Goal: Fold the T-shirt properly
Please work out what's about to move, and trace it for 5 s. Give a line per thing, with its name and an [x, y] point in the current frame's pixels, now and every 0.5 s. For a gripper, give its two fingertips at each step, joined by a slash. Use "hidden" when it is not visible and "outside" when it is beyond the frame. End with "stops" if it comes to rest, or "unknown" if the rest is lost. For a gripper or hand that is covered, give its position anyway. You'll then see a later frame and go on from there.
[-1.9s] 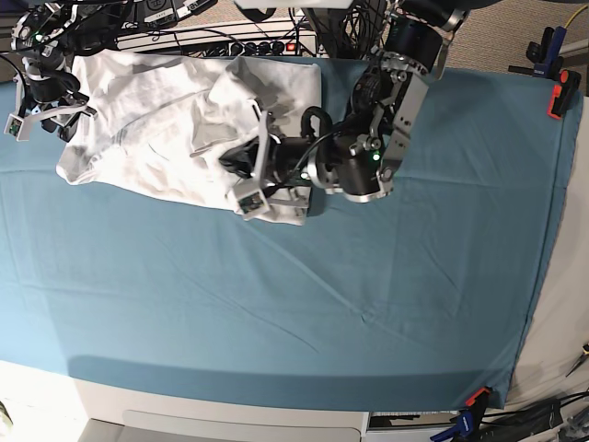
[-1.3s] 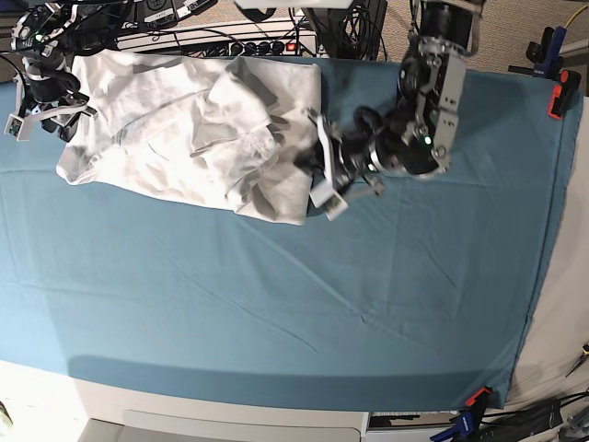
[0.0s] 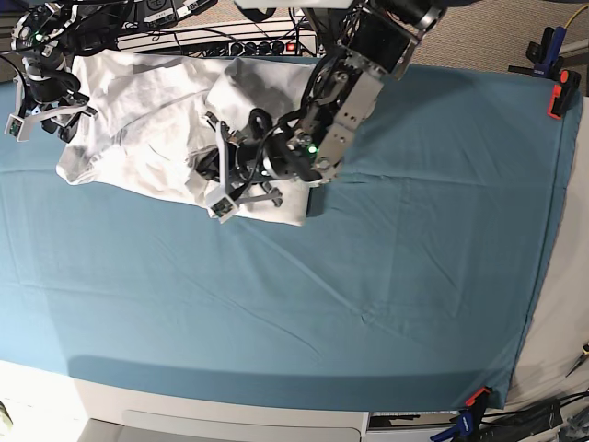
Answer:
robot's left gripper: [204, 175]/[203, 175] [192, 217]/[191, 217] [279, 182]/[278, 182] [227, 163]/[227, 162] [191, 159]/[191, 159] [167, 179]/[167, 179] [250, 216]/[249, 216] [240, 175]/[239, 175] [167, 174]/[167, 174] [242, 187]/[241, 187] [203, 87]/[203, 87]

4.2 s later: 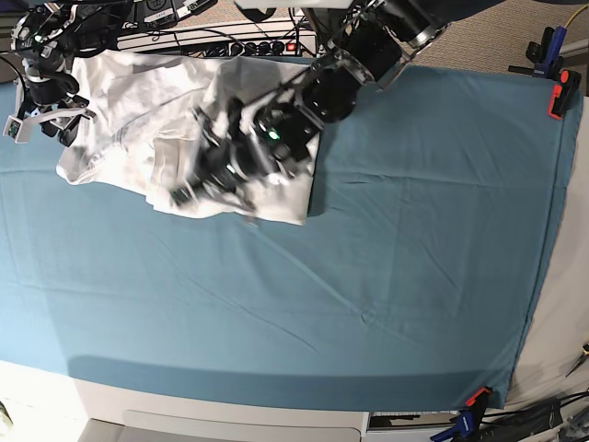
white T-shirt: [194, 134] [194, 134] [194, 133] [194, 132] [195, 132] [195, 132] [210, 131] [237, 133] [260, 137] stops
robot's left gripper: [186, 180]/[186, 179] [239, 138]/[239, 137] [196, 88]/[195, 88] [206, 111]/[197, 89] [205, 115]/[195, 89] [209, 121]/[198, 95] [219, 137]/[208, 114] [328, 148]/[313, 128] [409, 144]/[392, 125] [424, 155]/[406, 137] [457, 185]/[436, 170]
robot's right gripper: [78, 136]/[63, 128] [78, 136]/[63, 128] [77, 137]/[63, 129] [23, 129]/[6, 119] [83, 113]/[77, 105] [128, 127]/[122, 122] [140, 125]/[139, 125] [207, 121]/[204, 122] [267, 165]/[264, 166] [269, 160]/[247, 164] [290, 151]/[269, 154]

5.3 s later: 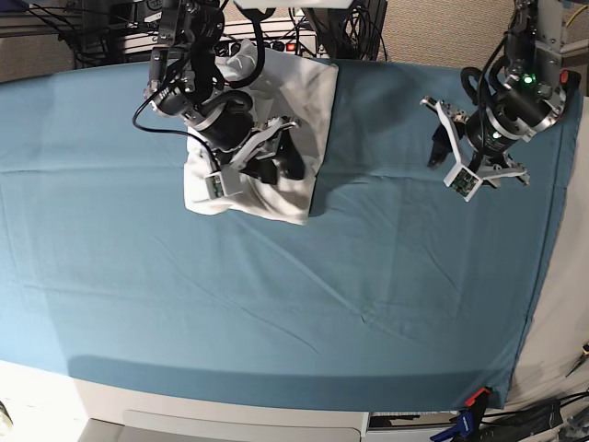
robot's left gripper: [454, 186]/[433, 170] [442, 170]/[422, 153] [439, 158]/[424, 146] [439, 159]/[423, 146] [446, 160]/[430, 148] [441, 119]/[420, 103] [411, 100]/[390, 85] [338, 81]/[318, 67] [335, 87]/[315, 75] [331, 83]/[310, 69] [320, 79]/[317, 77]
robot's right gripper: [305, 164]/[285, 170] [324, 162]/[304, 181] [112, 143]/[111, 143] [230, 115]/[229, 115] [316, 100]/[315, 100] [157, 210]/[135, 204] [179, 219]/[167, 211] [183, 218]/[170, 211] [183, 218]/[170, 211] [183, 218]/[170, 211] [182, 205]/[181, 205]

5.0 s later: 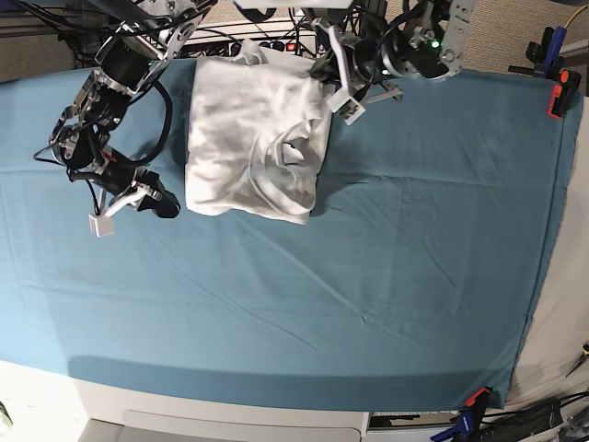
white T-shirt: [259, 135] [290, 135] [302, 151] [310, 170] [314, 178] stops
robot's left gripper: [320, 79]/[317, 77] [383, 114]/[380, 111] [387, 173]/[384, 171] [388, 223]/[385, 221] [387, 232]/[383, 230] [468, 292]/[456, 287] [366, 215]/[366, 214] [375, 195]/[375, 195] [390, 193]/[389, 193] [518, 301]/[518, 300] [585, 217]/[584, 217]
robot's right gripper: [182, 205]/[181, 205] [169, 174]/[168, 174] [195, 149]/[194, 149] [227, 148]/[226, 148] [245, 147]/[244, 147] [195, 182]/[187, 183] [328, 199]/[327, 199] [314, 178]/[314, 178] [241, 183]/[241, 183] [92, 213]/[91, 213] [50, 144]/[49, 144]

